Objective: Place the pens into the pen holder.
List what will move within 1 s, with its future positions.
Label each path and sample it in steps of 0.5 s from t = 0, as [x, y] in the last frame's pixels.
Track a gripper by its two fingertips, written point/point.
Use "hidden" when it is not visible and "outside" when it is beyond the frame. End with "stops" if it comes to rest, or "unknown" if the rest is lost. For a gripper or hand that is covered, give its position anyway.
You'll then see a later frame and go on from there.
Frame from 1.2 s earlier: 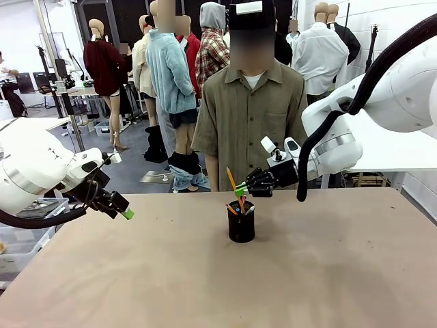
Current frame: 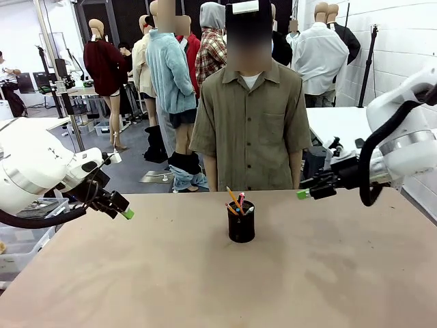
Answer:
robot's right gripper: [299, 186]/[296, 195] [330, 201]/[319, 207] [332, 202]/[321, 208]

